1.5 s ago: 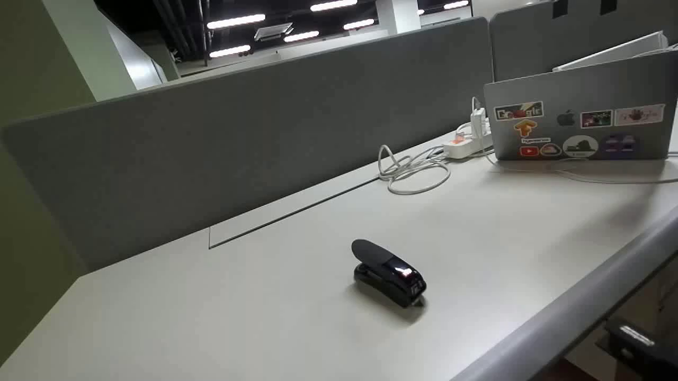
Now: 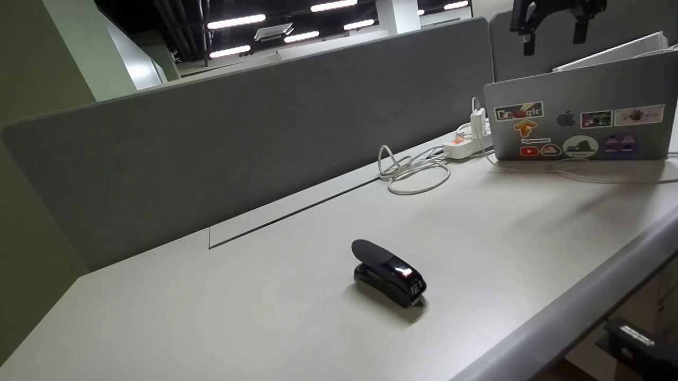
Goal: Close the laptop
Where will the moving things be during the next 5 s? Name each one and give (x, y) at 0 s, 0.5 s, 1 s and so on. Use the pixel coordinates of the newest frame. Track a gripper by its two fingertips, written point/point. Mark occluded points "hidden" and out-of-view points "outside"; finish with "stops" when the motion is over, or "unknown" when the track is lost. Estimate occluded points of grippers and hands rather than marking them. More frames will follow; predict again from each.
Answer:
gray laptop with stickers: (584, 112) (584, 112) (584, 112) (584, 111) (586, 109) (588, 109) (588, 117) (586, 128) (585, 133) stops
black robot gripper: (529, 54)/(579, 42) (532, 77)/(584, 62) (539, 86)/(594, 70) (544, 88)/(602, 75) (549, 80)/(607, 71) (560, 71)/(617, 65) (578, 80)/(632, 74) (579, 100)/(629, 97) (573, 109)/(620, 107) (570, 115)/(615, 114) (569, 121)/(614, 120)

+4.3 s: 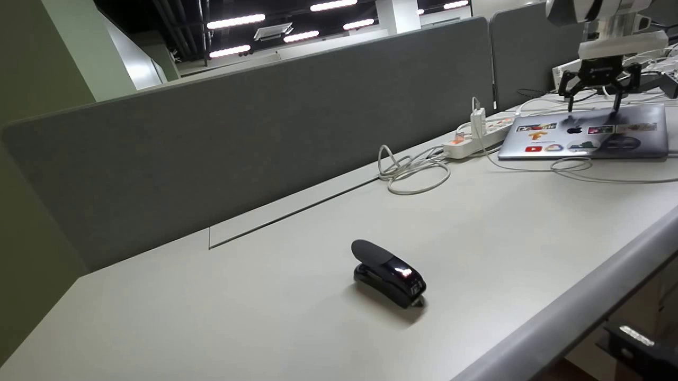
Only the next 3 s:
black robot gripper: (570, 112)/(615, 111) (569, 118)/(615, 117) (568, 124)/(614, 123) (568, 130)/(614, 128) (574, 135)/(621, 132) (580, 126)/(630, 122) (588, 112)/(642, 105)

